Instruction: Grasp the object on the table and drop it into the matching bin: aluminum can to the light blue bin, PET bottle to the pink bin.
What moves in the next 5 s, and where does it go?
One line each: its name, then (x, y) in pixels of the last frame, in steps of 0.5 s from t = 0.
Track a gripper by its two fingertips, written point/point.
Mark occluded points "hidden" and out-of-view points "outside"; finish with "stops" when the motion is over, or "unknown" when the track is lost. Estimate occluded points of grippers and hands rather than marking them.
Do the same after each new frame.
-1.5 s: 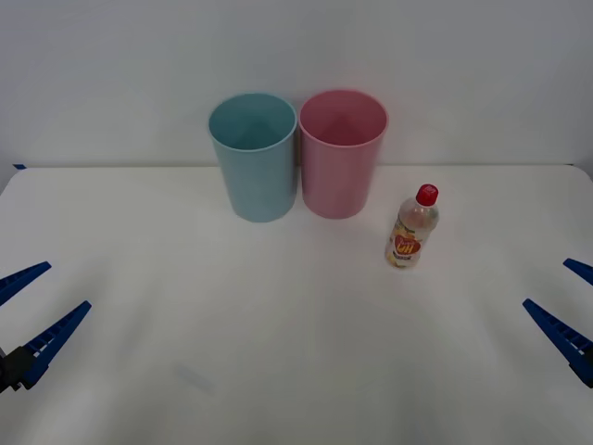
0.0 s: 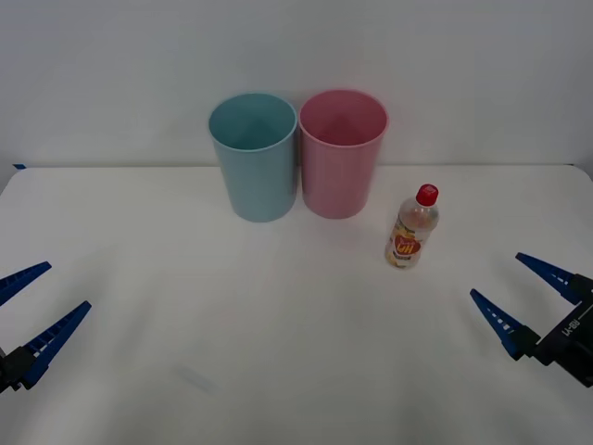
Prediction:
PET bottle with red cap: (412, 229) (412, 229) (412, 229) (412, 229) (412, 229) (412, 229) (409, 231) (412, 228) (422, 216) (439, 181) (446, 131)
robot's right gripper: (474, 289)/(516, 257) (443, 279)/(484, 250) (418, 265)/(459, 238) (394, 251)/(434, 226) (382, 240)/(422, 216) (380, 238)/(418, 216) (392, 230)/(401, 224) (393, 227)/(403, 221) (401, 216)/(411, 210) (414, 184)/(423, 178) (421, 136)/(430, 129)

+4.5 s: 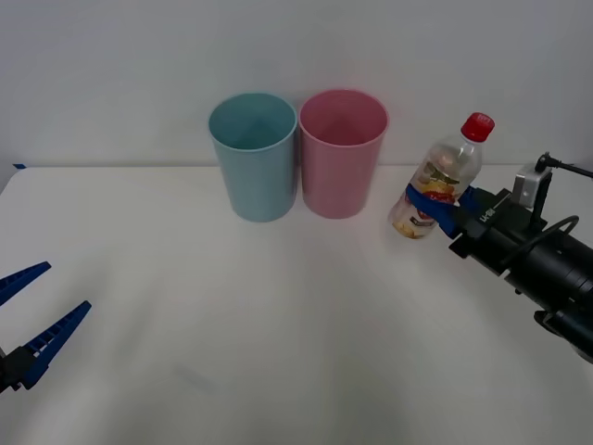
PET bottle with red cap: (440, 179) (445, 128) (420, 82) (379, 59) (352, 65) (338, 132) (342, 161) (345, 158) stops
robot's right gripper: (414, 181)/(424, 175) (421, 132)/(430, 125) (393, 85)/(403, 79) (357, 57)/(366, 51) (335, 44)/(345, 40) (327, 48)/(350, 38) (324, 64)/(364, 44) (345, 96)/(384, 70) (383, 140)/(423, 110) (417, 186)/(458, 153) (454, 233)/(498, 194)

